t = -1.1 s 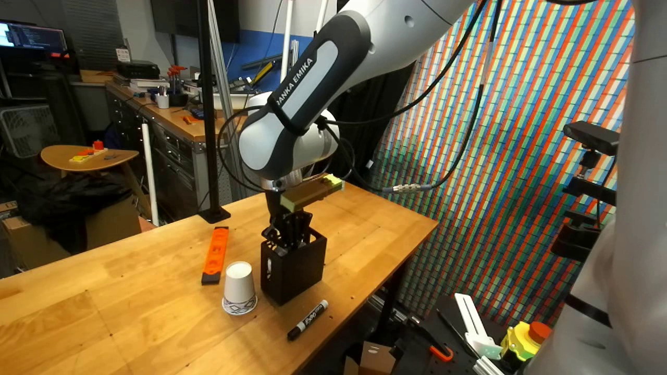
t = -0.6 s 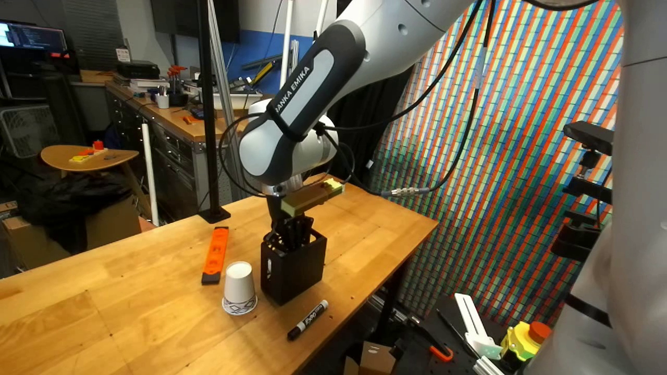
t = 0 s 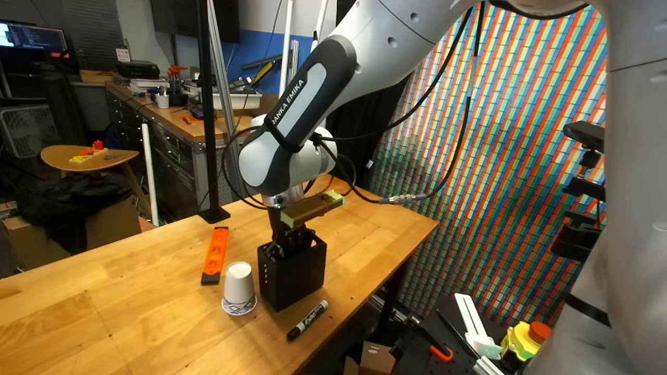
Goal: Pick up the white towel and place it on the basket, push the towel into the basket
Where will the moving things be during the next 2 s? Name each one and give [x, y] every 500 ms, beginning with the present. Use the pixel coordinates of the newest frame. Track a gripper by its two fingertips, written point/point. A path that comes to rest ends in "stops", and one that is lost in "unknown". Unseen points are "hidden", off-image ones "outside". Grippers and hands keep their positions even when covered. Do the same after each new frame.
gripper: [299, 273]/[297, 274] [294, 281]/[292, 282] [298, 253]/[296, 254] [295, 197]/[292, 199] [298, 196]/[293, 198]

